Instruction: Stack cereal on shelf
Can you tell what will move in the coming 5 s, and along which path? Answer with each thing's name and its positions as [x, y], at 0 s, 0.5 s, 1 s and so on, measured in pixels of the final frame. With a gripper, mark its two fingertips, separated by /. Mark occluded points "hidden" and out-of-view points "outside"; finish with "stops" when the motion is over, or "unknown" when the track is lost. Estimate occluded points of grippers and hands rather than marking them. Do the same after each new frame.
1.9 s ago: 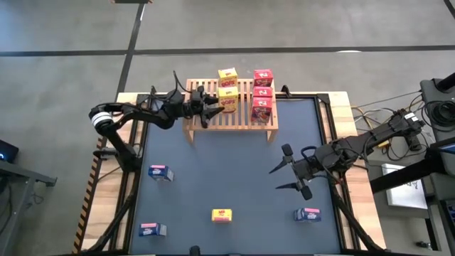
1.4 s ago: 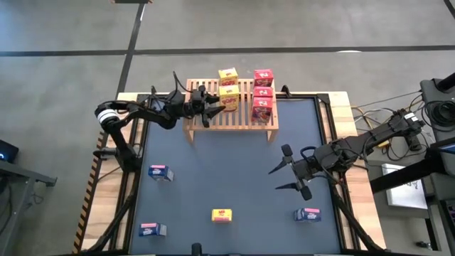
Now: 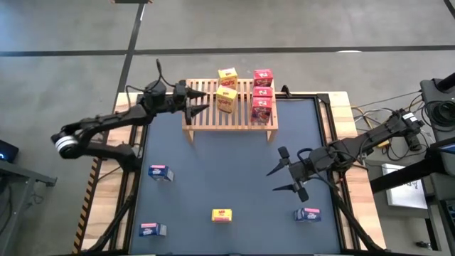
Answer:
robot's left gripper: [206, 95]/[208, 105] [201, 117]/[201, 128] [195, 100]/[202, 109] [197, 92]/[205, 98] [205, 92]/[212, 98] [208, 95]/[214, 101] [211, 98]/[217, 104] [212, 101]/[219, 107] [212, 102]/[219, 109] [202, 101]/[208, 108] [201, 156]/[203, 166]

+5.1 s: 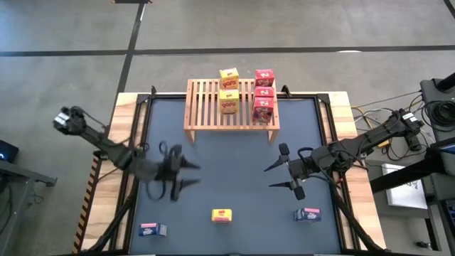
yellow cereal box: [222, 215] [222, 215] [222, 215] [222, 215] [222, 214] [222, 211] [221, 166] [223, 126] [227, 120] [230, 117] [230, 115]
robot's left gripper: [201, 169]/[200, 181] [210, 204]/[208, 216] [215, 205]/[213, 224] [217, 208]/[216, 226] [217, 211]/[217, 220] [218, 210]/[218, 216] [216, 163]/[216, 169] [217, 122]/[217, 128] [227, 117]/[227, 122] [225, 114]/[225, 119] [224, 112]/[224, 117]

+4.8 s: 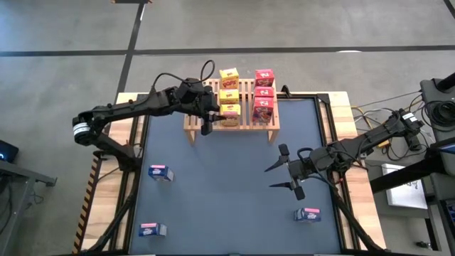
robot's left gripper: [224, 112]/[225, 118] [224, 112]/[224, 118] [223, 110]/[223, 118] [222, 109]/[223, 117] [224, 109]/[224, 117] [226, 108]/[226, 117] [225, 113]/[225, 120] [225, 111]/[225, 119] [222, 112]/[223, 121] [215, 109]/[216, 120] [193, 120]/[194, 131]

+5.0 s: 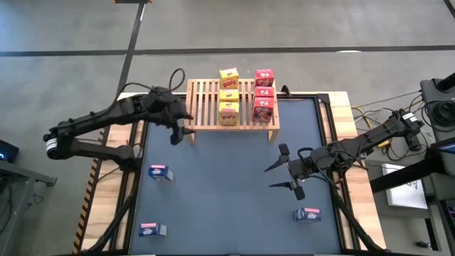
robot's left gripper: [193, 120]/[194, 131] [173, 150]/[174, 160] [162, 157]/[164, 167] [158, 164]/[158, 175] [154, 166]/[154, 177] [158, 166]/[158, 176] [158, 166]/[159, 176] [159, 166]/[160, 176] [161, 166]/[162, 176] stops

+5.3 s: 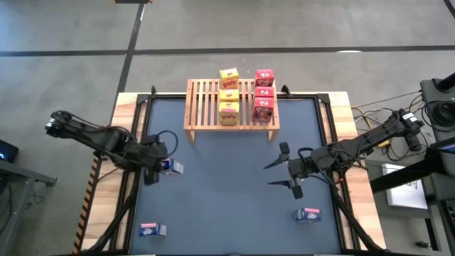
blue cereal box: [170, 167] [185, 162] [199, 158] [214, 159] [225, 165] [228, 167] stops
robot's left gripper: [168, 162]/[168, 168] [175, 157]/[176, 165] [195, 152]/[196, 160] [208, 156]/[209, 163] [219, 162]/[220, 169] [224, 163]/[225, 171] [225, 163]/[226, 171] [225, 163]/[226, 171] [226, 165]/[227, 172] [227, 168]/[228, 177] [218, 154]/[220, 172]
robot's right gripper: [267, 183]/[264, 170] [267, 182]/[264, 170] [265, 177]/[262, 165] [255, 175]/[254, 163] [247, 182]/[245, 170] [245, 178]/[245, 166] [241, 175]/[242, 163] [234, 170]/[236, 159] [234, 172]/[235, 163] stops

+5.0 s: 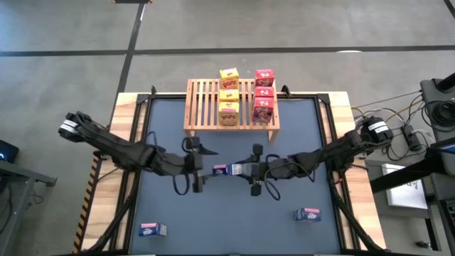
robot's left gripper: [218, 154]/[220, 172] [205, 156]/[206, 172] [204, 153]/[206, 169] [212, 154]/[214, 170] [215, 155]/[216, 170] [222, 155]/[224, 170] [224, 157]/[225, 171] [225, 157]/[226, 168] [226, 157]/[227, 168] [221, 160]/[221, 172] [207, 154]/[207, 166]
robot's right gripper: [234, 172]/[235, 164] [237, 171]/[237, 162] [236, 171]/[236, 162] [235, 171]/[236, 161] [235, 168]/[235, 159] [234, 166]/[235, 157] [234, 166]/[235, 157] [232, 166]/[233, 157] [233, 168]/[234, 155] [241, 169]/[241, 154] [241, 174]/[241, 160]

